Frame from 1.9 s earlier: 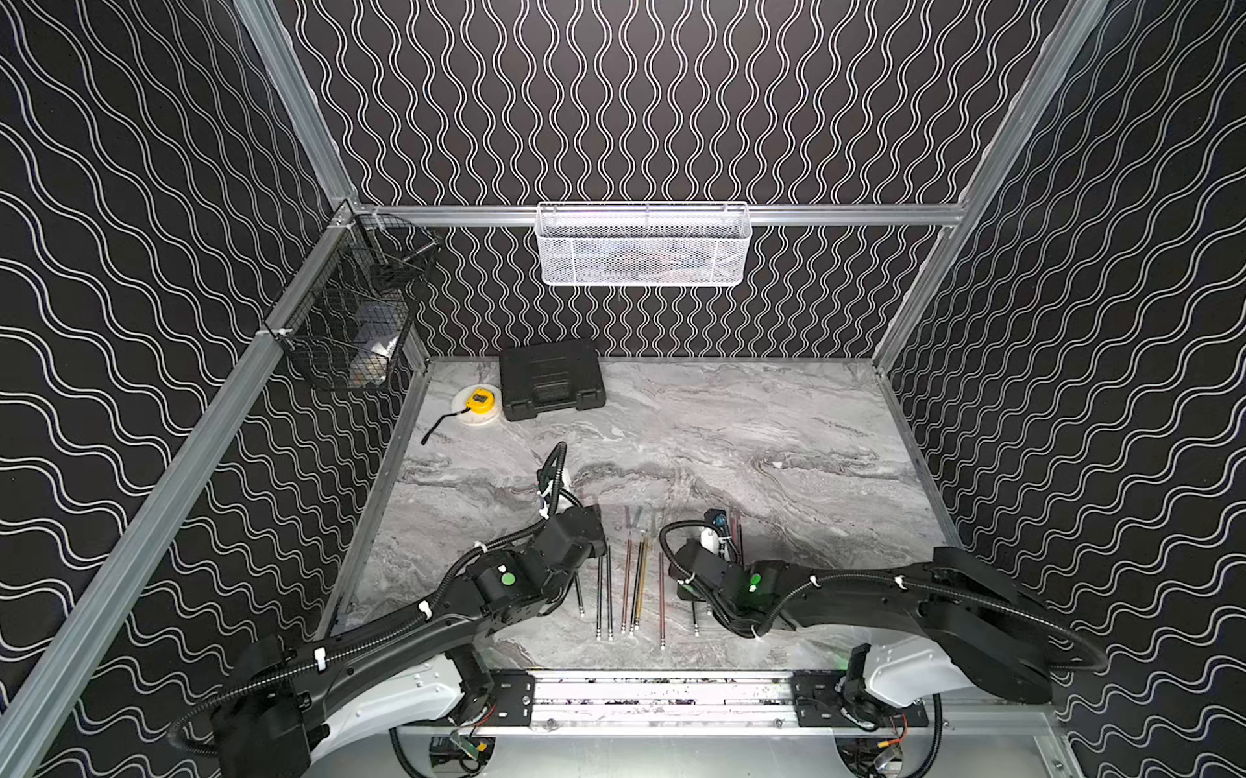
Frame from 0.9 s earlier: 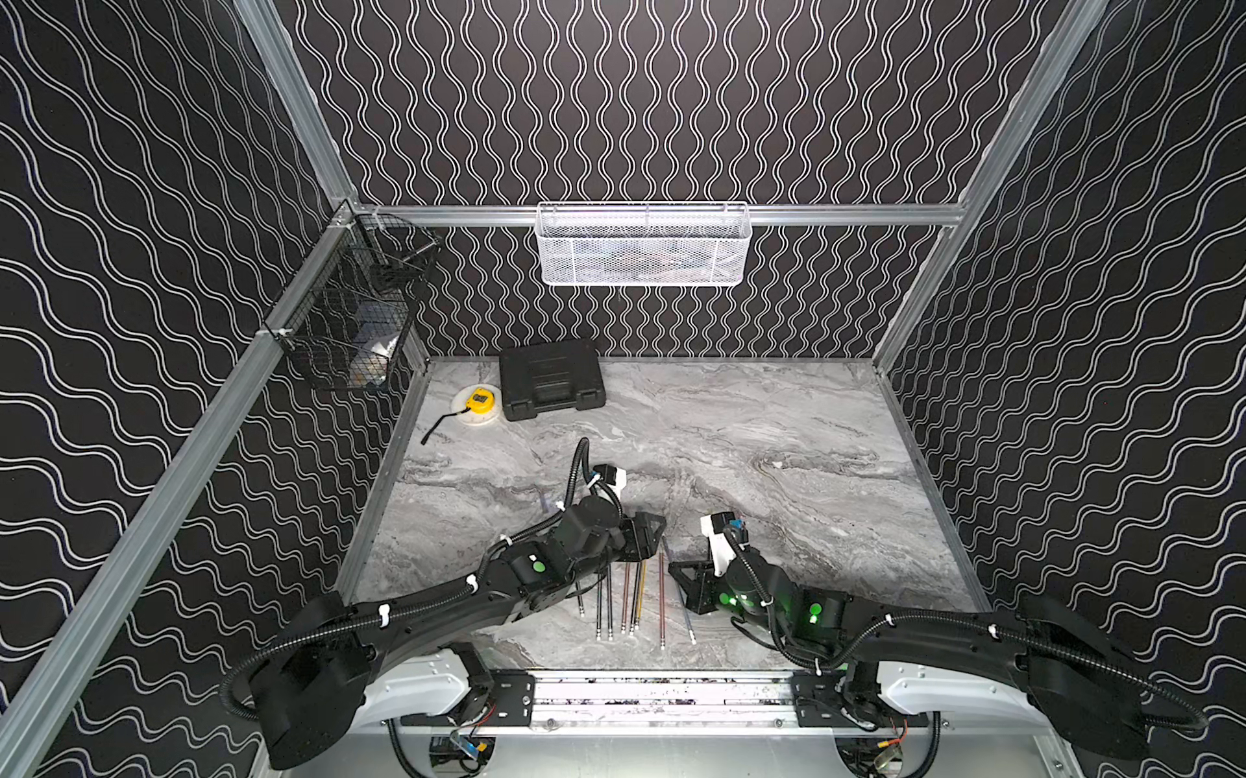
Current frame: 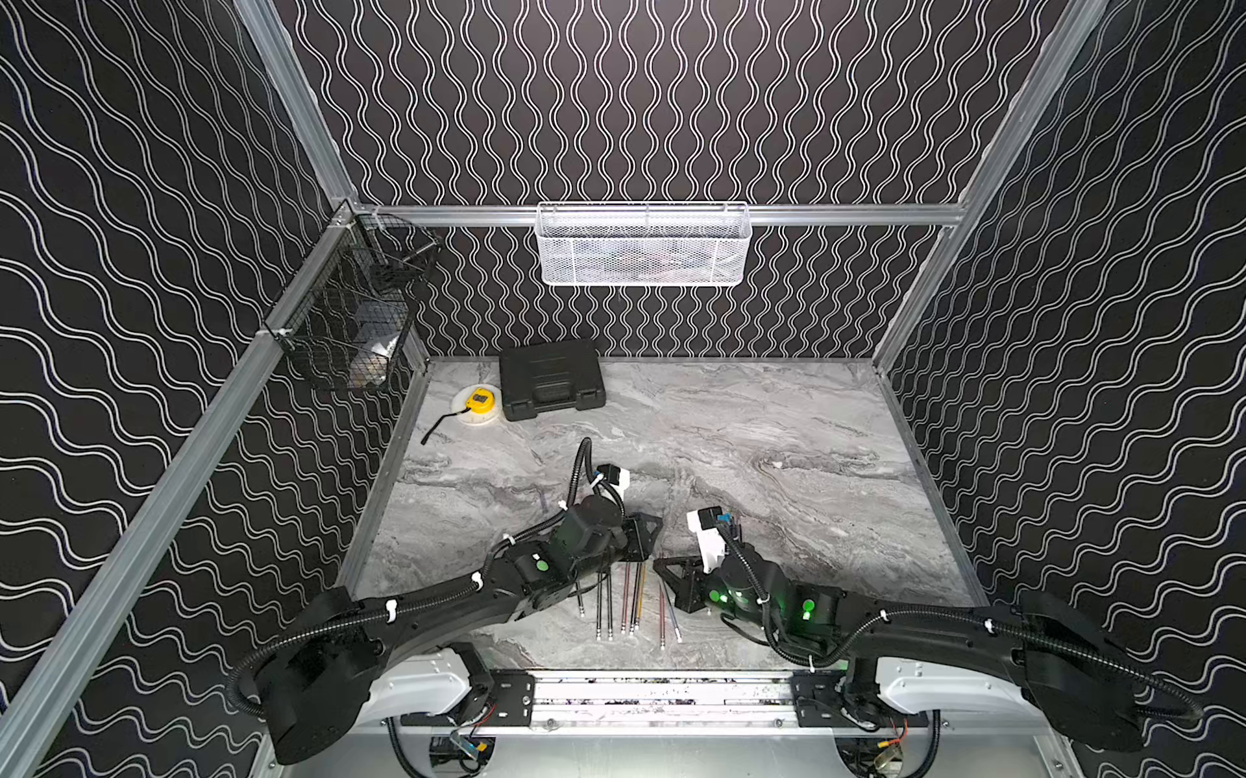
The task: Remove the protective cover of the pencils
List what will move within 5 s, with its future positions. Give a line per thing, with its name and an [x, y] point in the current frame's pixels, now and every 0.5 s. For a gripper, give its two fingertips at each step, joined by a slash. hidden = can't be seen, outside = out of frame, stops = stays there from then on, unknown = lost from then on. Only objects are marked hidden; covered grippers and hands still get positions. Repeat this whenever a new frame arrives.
robot's left gripper: [649, 522]/[662, 522] [653, 522]/[659, 521] [652, 520]/[657, 520] [650, 518]/[655, 518] [648, 520]/[652, 520] [641, 521]/[646, 520] [636, 521]/[640, 521] [627, 513]/[631, 512] [606, 479]/[610, 477] [609, 485]/[613, 483] [619, 493]/[624, 492]
robot's right gripper: [655, 562]/[655, 562] [653, 563]/[653, 562] [639, 562]/[650, 558] [641, 556]/[641, 556] [639, 560]/[640, 560] [635, 562]/[636, 562] [633, 565]/[634, 565] [630, 564]/[631, 563] [628, 582]/[629, 582] [676, 564]/[676, 564] [685, 569]/[686, 569]

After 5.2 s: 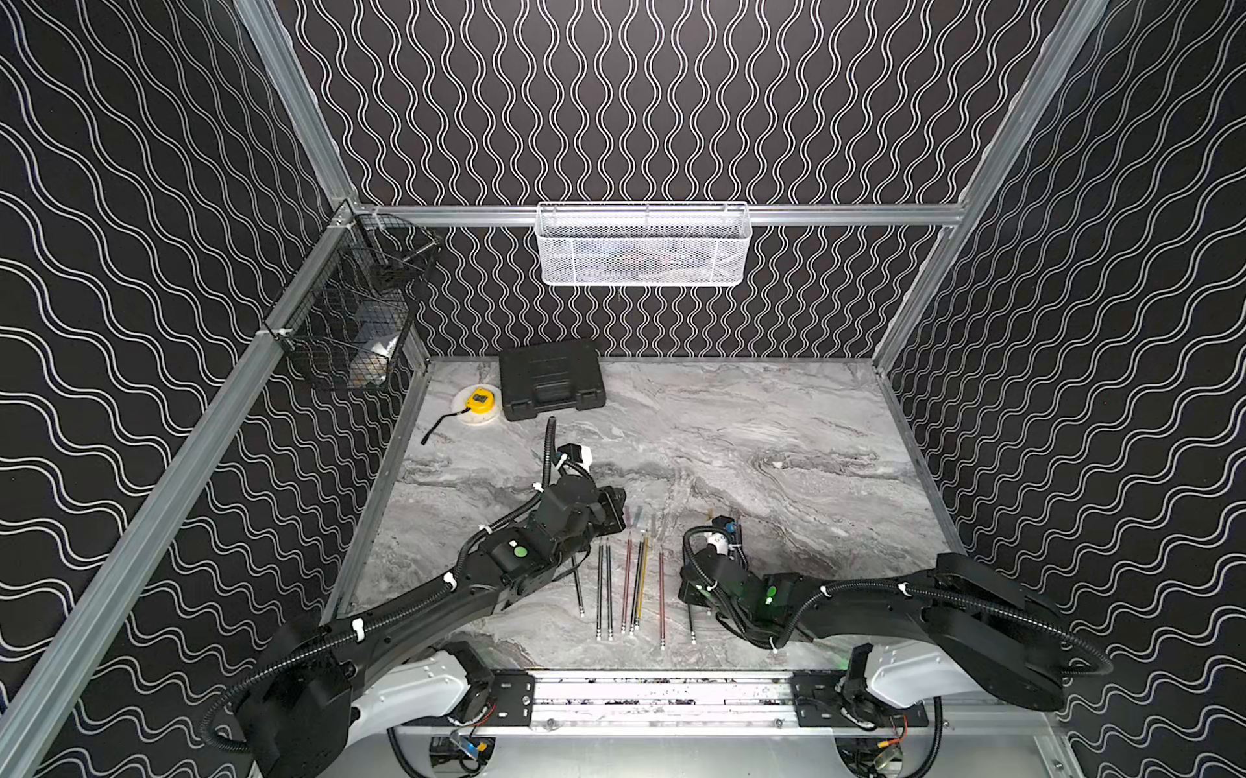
robot's left gripper: [620, 494]/[625, 493] [620, 493]/[624, 492] [619, 495]/[624, 494] [628, 499]/[632, 498] [668, 521]/[673, 521] [682, 529]/[687, 529] [682, 527]/[687, 528] [679, 526]/[685, 527] [674, 527]/[683, 529] [674, 526]/[684, 528] [671, 516]/[687, 518]
robot's right gripper: [683, 569]/[684, 569] [678, 568]/[679, 568] [676, 566]/[681, 567] [671, 556]/[677, 556] [717, 546]/[727, 548] [727, 555]/[736, 557] [722, 558]/[731, 561] stops

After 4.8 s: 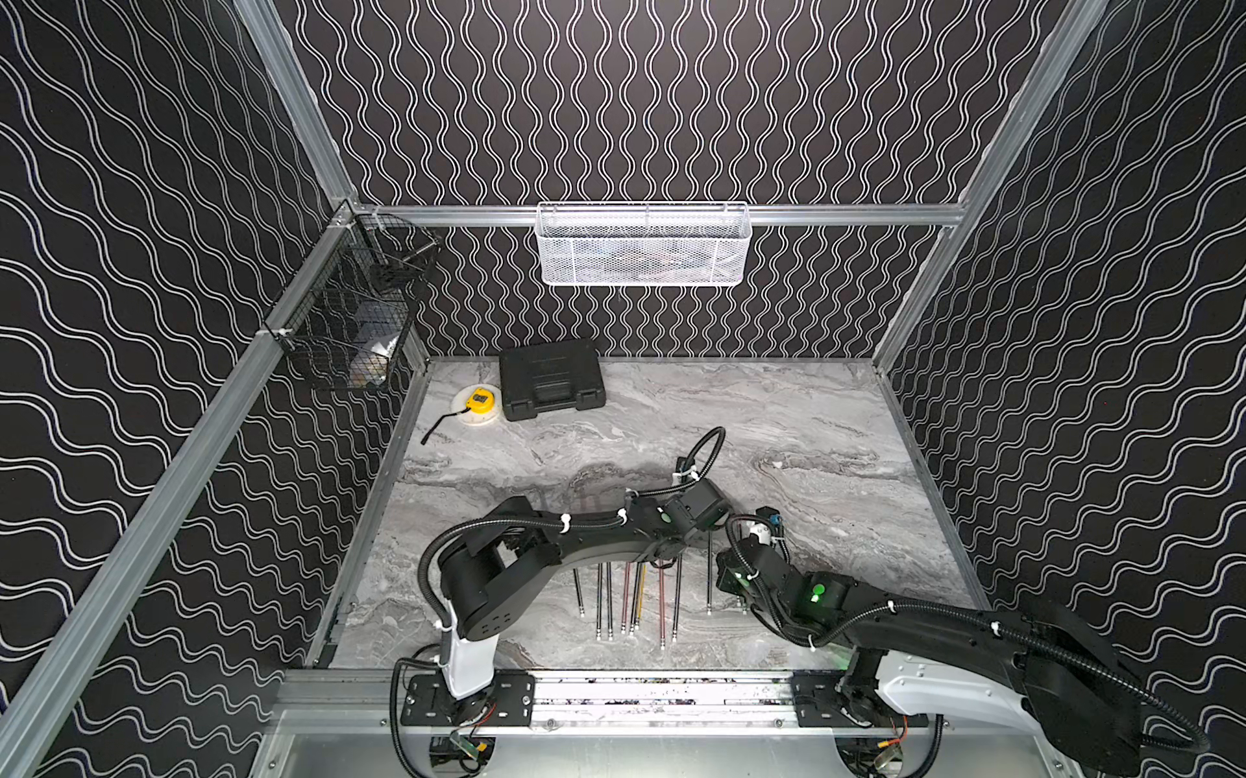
dark blue pencil: [711, 564] [711, 564] [711, 564] [709, 564] [707, 566] [708, 574] [707, 579] [701, 583] [694, 586] [687, 587] [681, 587]
robot's left gripper: [679, 517]/[694, 519] [636, 514]/[656, 515] [596, 516]/[619, 513] [592, 516]/[615, 513] [591, 517]/[613, 513] [589, 518]/[612, 514] [603, 520]/[625, 517] [633, 522]/[654, 522] [655, 527]/[675, 527] stops
robot's right gripper: [718, 555]/[725, 557] [710, 554]/[720, 556] [703, 557]/[718, 559] [702, 556]/[711, 557] [705, 554]/[707, 554] [706, 562]/[706, 562] [704, 562]/[704, 562] [700, 561]/[700, 561] [687, 570]/[687, 570] [677, 568]/[677, 568] [673, 569]/[673, 569]

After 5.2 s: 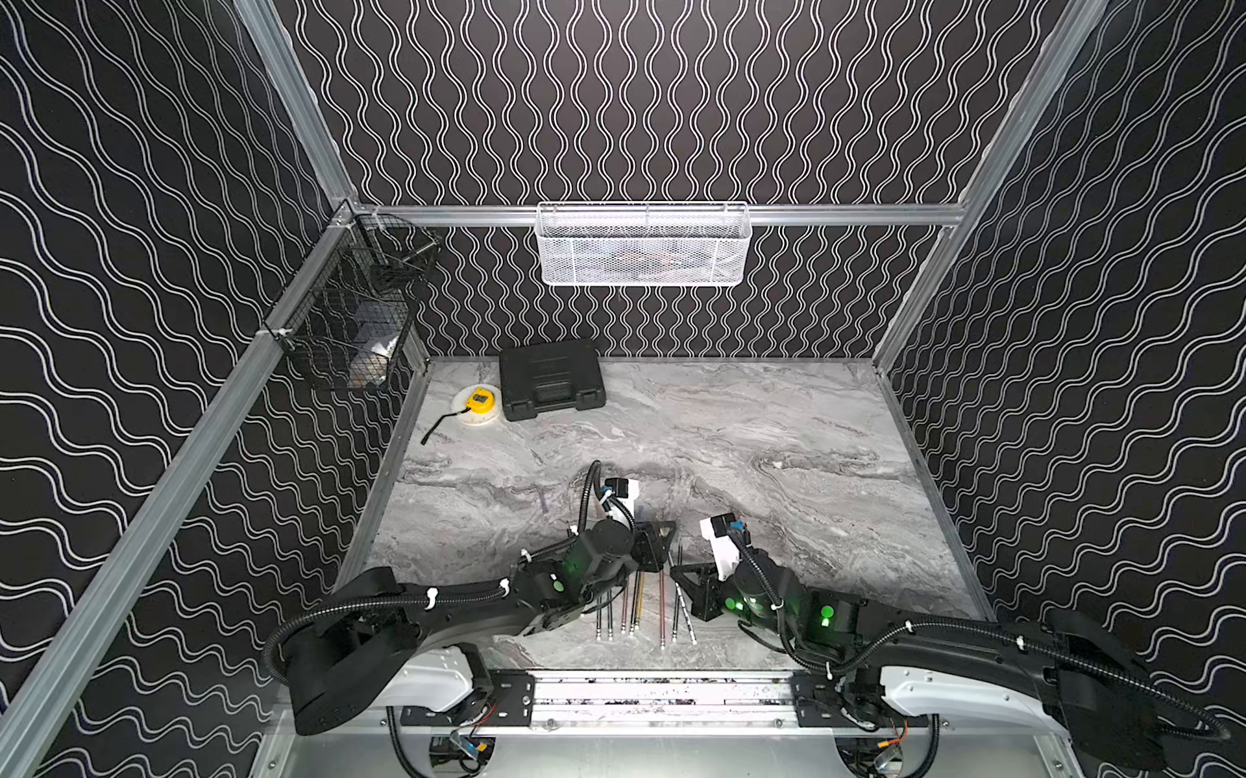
dark blue pencil: [679, 587] [675, 589] [669, 589] [664, 589] [662, 590] [663, 594] [664, 598] [668, 602] [696, 596] [711, 591] [701, 589]
robot's left gripper: [663, 525]/[675, 525] [666, 526]/[672, 526] [667, 527]/[671, 527] [666, 526]/[670, 526] [664, 527]/[668, 527] [664, 525]/[668, 525] [659, 520]/[663, 520] [657, 512]/[661, 512] [636, 505]/[641, 505] [642, 505]/[647, 505] [661, 505]/[666, 505]
robot's right gripper: [672, 569]/[672, 569] [670, 569]/[670, 569] [660, 570]/[673, 564] [661, 567]/[662, 567] [658, 570]/[659, 570] [659, 570]/[659, 570] [657, 576]/[658, 576] [658, 580]/[659, 580] [693, 577]/[693, 576] [712, 570]/[713, 570] [698, 569]/[699, 570]

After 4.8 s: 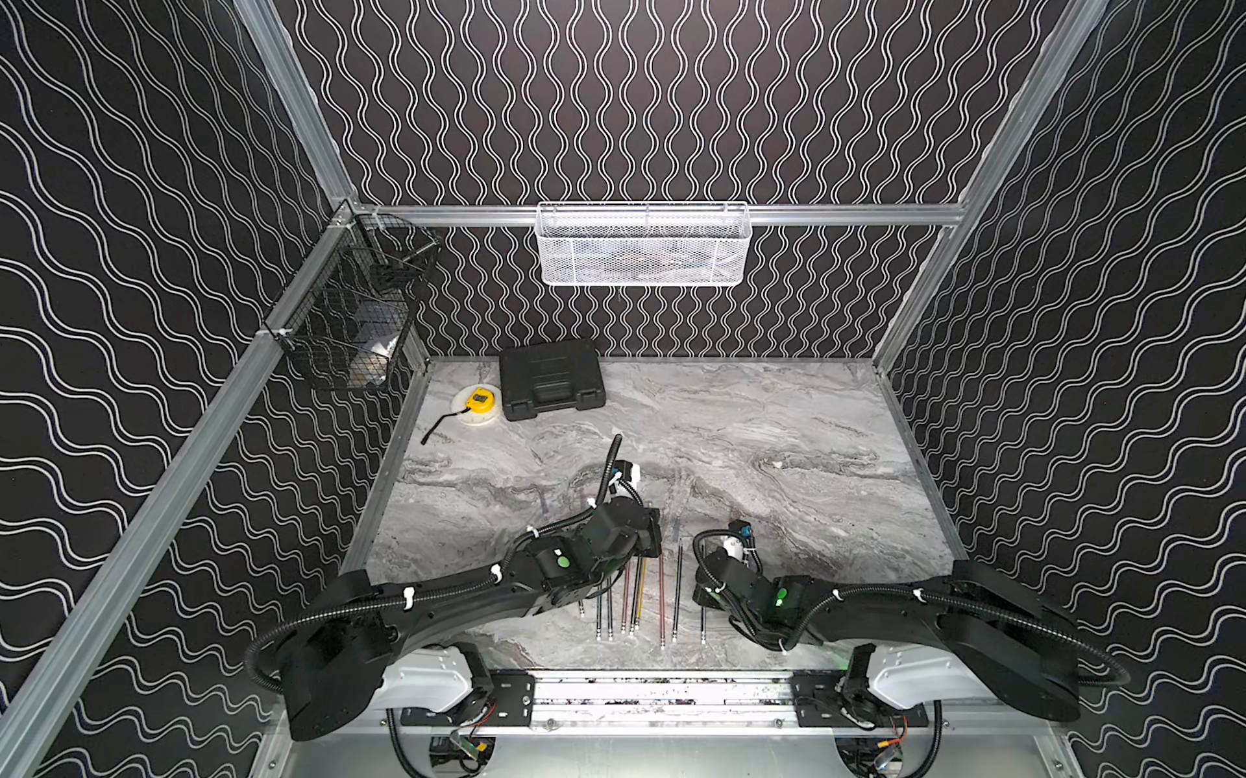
robot's left gripper: [654, 512]/[658, 512] [658, 506]/[663, 506] [653, 504]/[658, 504] [662, 506]/[667, 507] [702, 512]/[706, 513] [705, 519]/[710, 520] [696, 514]/[700, 514] [697, 509]/[702, 510] [696, 508]/[703, 510] [688, 491]/[711, 495] [620, 499]/[651, 500]
robot's right gripper: [700, 573]/[701, 573] [696, 559]/[697, 560] [692, 552]/[699, 555] [698, 548]/[705, 550] [737, 548]/[745, 552] [740, 553]/[748, 556] [737, 554]/[743, 556] [734, 553]/[741, 555] stops

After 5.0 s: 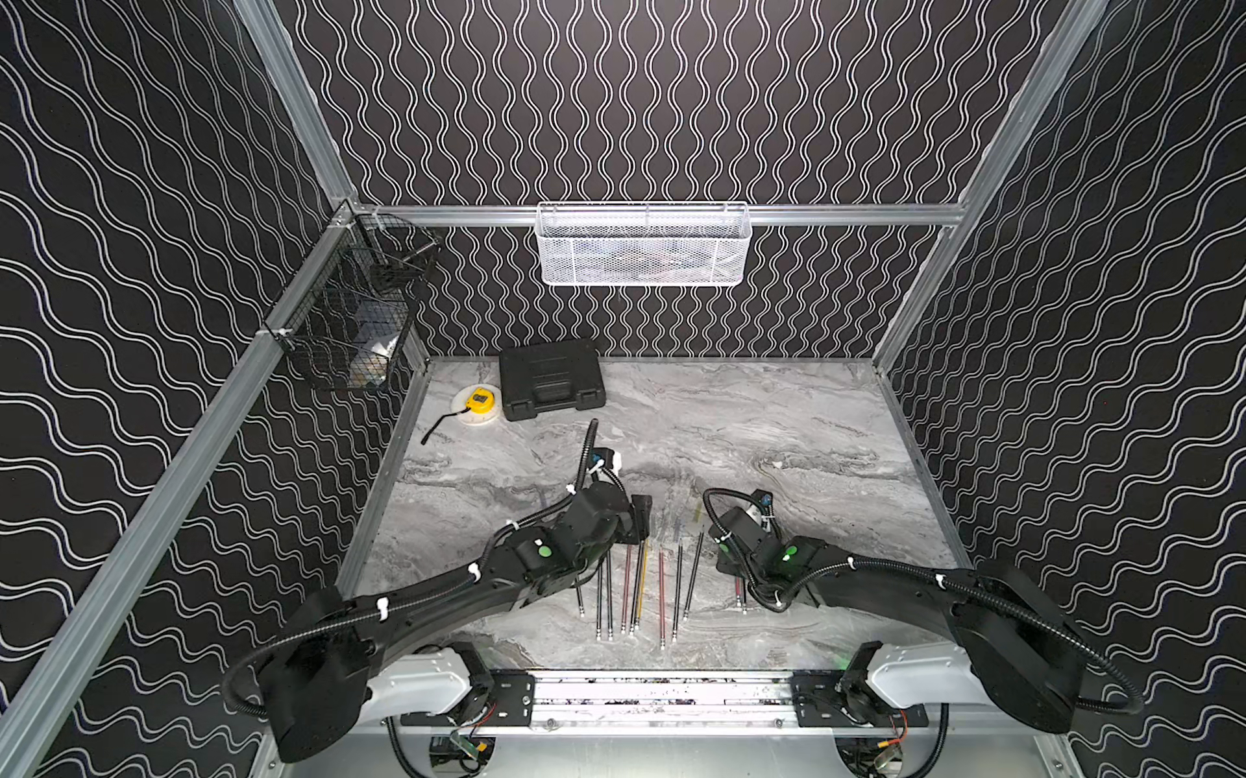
red pencil: [736, 558] [727, 555] [722, 554] [720, 561] [712, 566] [692, 567] [675, 568] [670, 567] [666, 566] [660, 566] [654, 565]
robot's left gripper: [620, 499]/[651, 500] [614, 501]/[644, 501] [615, 499]/[645, 499] [616, 498]/[646, 498] [631, 501]/[659, 503] [653, 506]/[678, 508] [644, 501]/[669, 501] [649, 504]/[668, 504] stops
robot's right gripper: [731, 546]/[737, 547] [727, 549]/[732, 550] [720, 540]/[720, 540] [722, 547]/[722, 547] [706, 545]/[706, 545] [672, 548]/[672, 548] [670, 541]/[670, 541] [664, 544]/[664, 544] [661, 545]/[661, 545] [655, 546]/[664, 543] [644, 540]/[649, 538]

